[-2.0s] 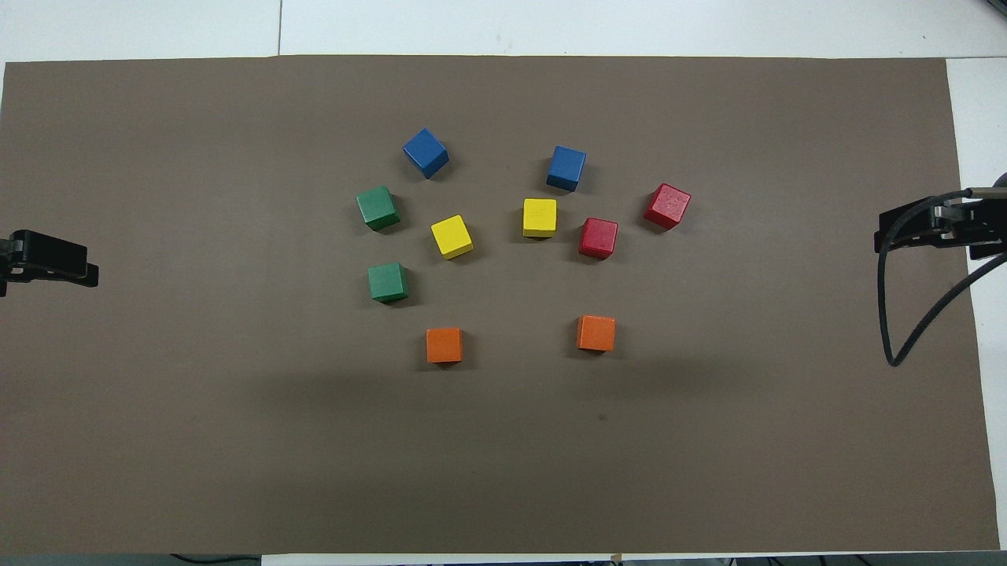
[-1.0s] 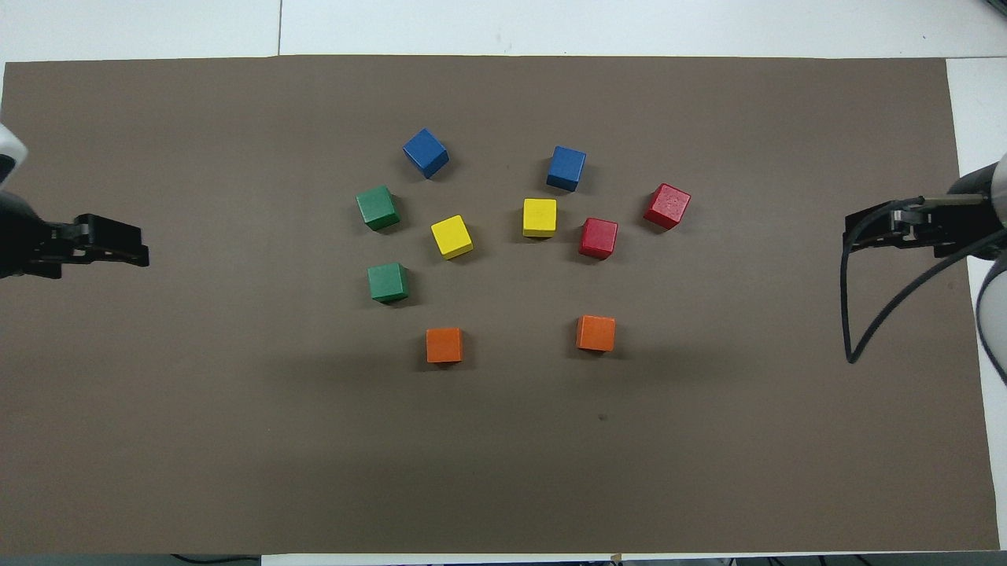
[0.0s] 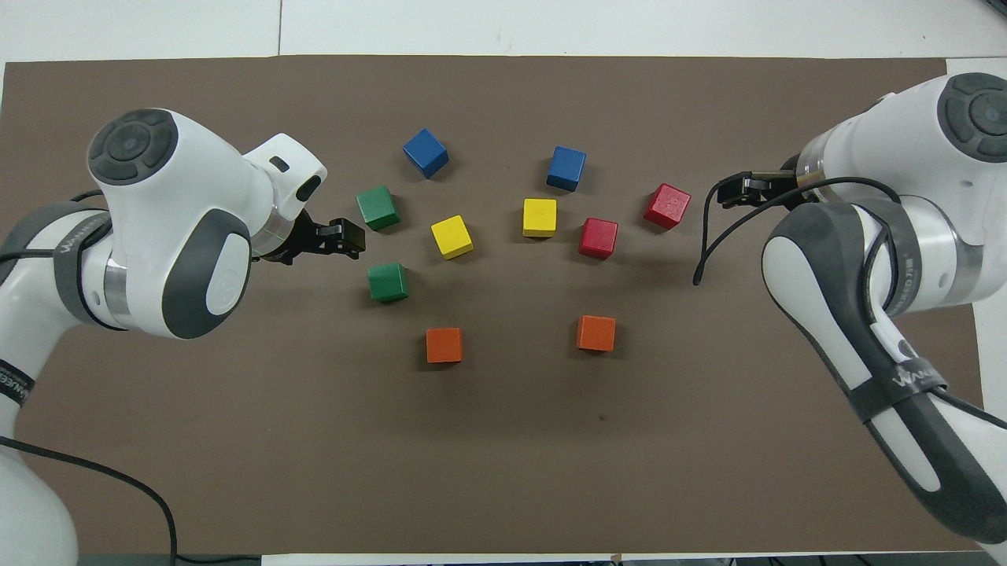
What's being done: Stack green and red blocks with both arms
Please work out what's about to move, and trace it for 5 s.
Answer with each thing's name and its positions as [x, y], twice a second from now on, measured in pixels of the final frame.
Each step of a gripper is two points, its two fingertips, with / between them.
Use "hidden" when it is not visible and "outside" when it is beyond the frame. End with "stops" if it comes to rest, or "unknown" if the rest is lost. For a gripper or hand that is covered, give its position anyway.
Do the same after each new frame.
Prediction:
green block: [387, 283] [387, 283] [387, 283] [387, 283] [387, 283] [376, 282] [277, 271] [191, 269] [188, 273] [198, 277] [201, 279]
red block: [667, 206] [667, 206] [667, 206] [667, 206] [667, 206] [667, 206] hidden [667, 206] [676, 204] [722, 212] [775, 250]
robot's left gripper: [351, 249]/[290, 255] [391, 260]/[334, 273] [407, 267]/[354, 285] [413, 270]/[360, 286] [412, 268]/[360, 283] [400, 271]/[369, 280] [304, 261]/[271, 267] [208, 260]/[175, 263] [207, 264]/[175, 267] [214, 268]/[182, 271] [216, 267]/[184, 273]
robot's right gripper: [793, 205]/[729, 199] [774, 175]/[712, 170] [710, 160]/[650, 153] [706, 167]/[648, 155] [706, 180]/[652, 159] [697, 190]/[645, 170] [695, 203]/[644, 183] [692, 209]/[642, 189] [681, 205]/[651, 193] [761, 192]/[727, 193] [792, 249]/[759, 250]

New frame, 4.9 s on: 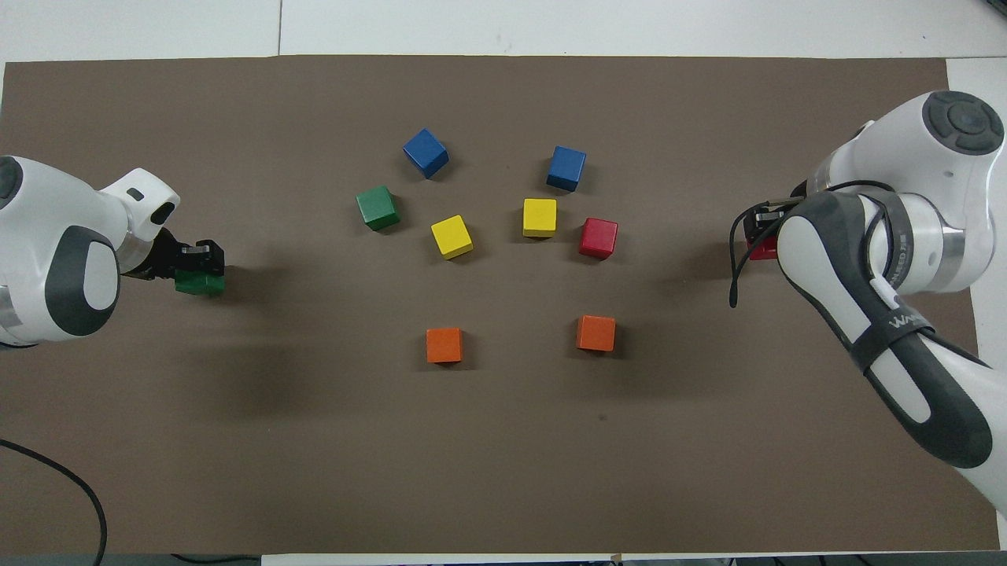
red block: [771, 242] [788, 272] [786, 271] [782, 269] [780, 268] [776, 267] [774, 267] hidden hidden [774, 267] [774, 267]
robot's left gripper: [215, 267]/[183, 272] [220, 271]/[189, 274] [221, 272]/[189, 276] [225, 262]/[171, 267] [262, 194]/[202, 209] [355, 160]/[301, 184] [389, 169]/[337, 191] [397, 196]/[346, 214] [396, 197]/[345, 216] [398, 192]/[347, 212] [398, 200]/[355, 219]
robot's right gripper: [786, 235]/[753, 237] [805, 265]/[773, 268] [801, 262]/[769, 266] [798, 259]/[766, 263] [795, 259]/[764, 262] [794, 259]/[763, 263] [810, 257]/[756, 262] [801, 212]/[739, 216] [690, 200]/[625, 202] [646, 194]/[585, 192] [653, 200]/[595, 189]

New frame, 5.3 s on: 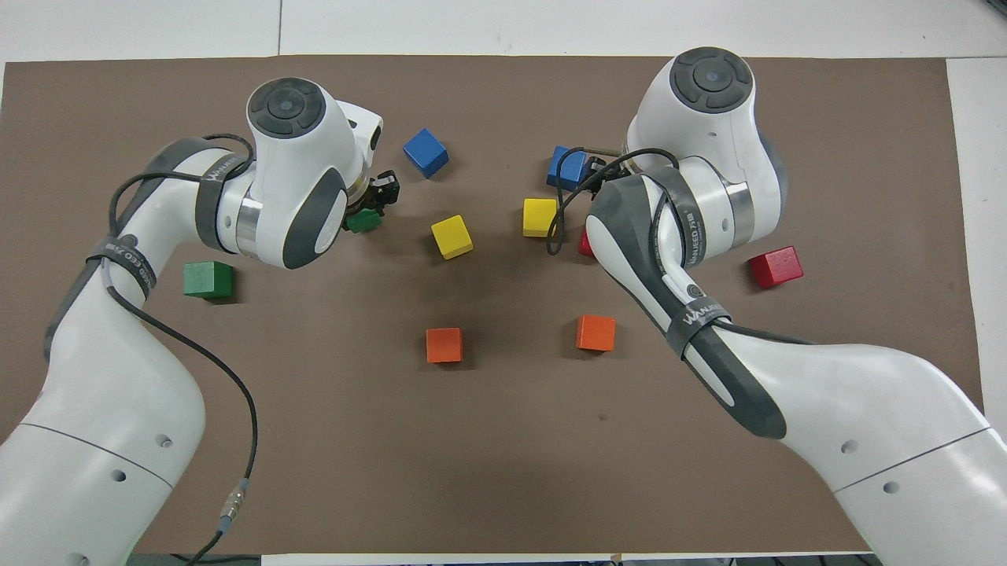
green block: [360, 212] [244, 225] [178, 259] [177, 269] [178, 273] [182, 275] stops
red block: [598, 237] hidden [598, 237] [602, 234] [676, 203] [769, 187] [786, 221] [797, 249] [791, 259] [795, 263] [797, 265]
robot's left gripper: [376, 208]/[345, 221] [233, 222]/[193, 227] [193, 261]/[157, 261] [192, 271]/[157, 270] [195, 275]/[160, 274] [198, 278]/[164, 278] [197, 278]/[163, 278] [199, 279]/[164, 279] [207, 278]/[148, 278] [182, 261]/[118, 261] [111, 271]/[32, 272]
robot's right gripper: [654, 206]/[598, 193] [633, 222]/[577, 208] [633, 232]/[581, 218] [618, 232]/[588, 224] [697, 180]/[662, 178] [793, 164]/[757, 169] [817, 210]/[781, 217] [816, 225]/[781, 233] [808, 234]/[775, 244] [810, 245]/[778, 255] [813, 246]/[780, 257]

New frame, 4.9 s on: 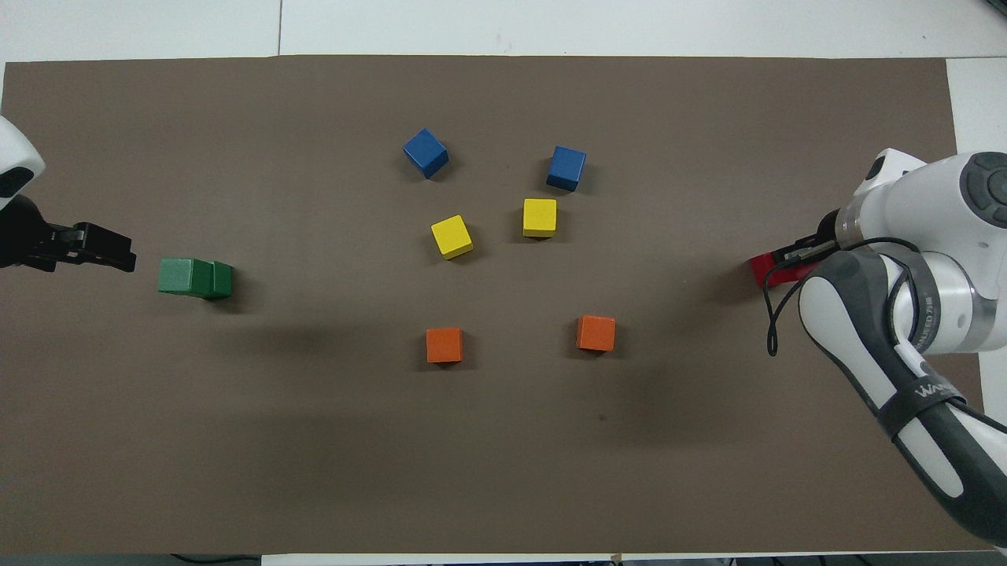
robot's left gripper: [126, 260]/[51, 261] [86, 290]/[1, 291] [82, 268]/outside [89, 278]/[4, 278] [81, 283]/outside [78, 282]/outside stops
robot's right gripper: [813, 246]/[781, 256] [809, 247]/[777, 258] [808, 247]/[776, 258] [807, 247]/[775, 258] [807, 247]/[775, 258] [807, 248]/[775, 258] [814, 246]/[770, 259] [832, 227]/[772, 241] [909, 189]/[828, 207] [916, 193]/[834, 210] [947, 214]/[861, 227]

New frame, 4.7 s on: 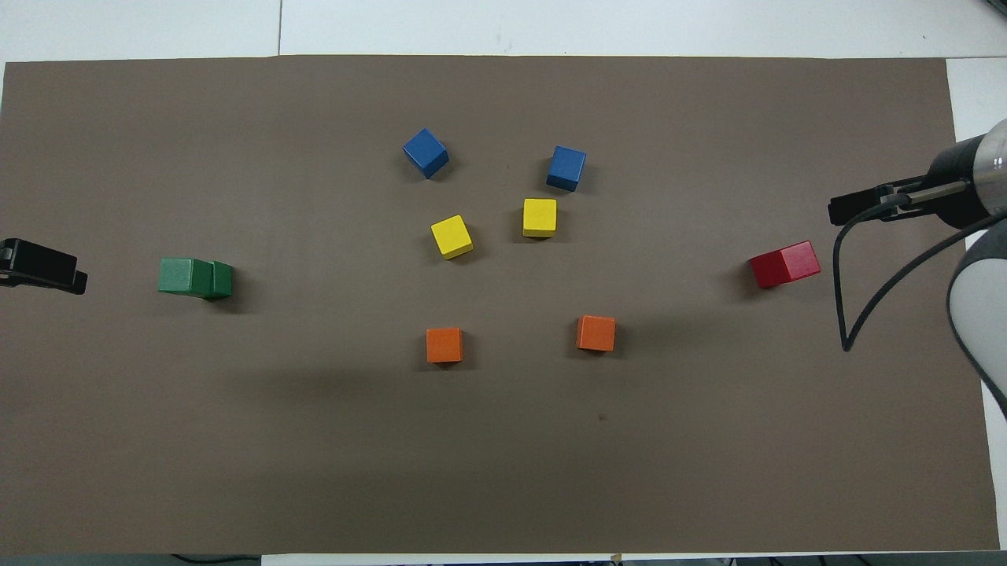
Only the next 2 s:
robot's right gripper: [919, 199]/[838, 213] [956, 233]/[869, 245] [967, 241]/[880, 250] [968, 257]/[882, 265] [971, 264]/[885, 271]

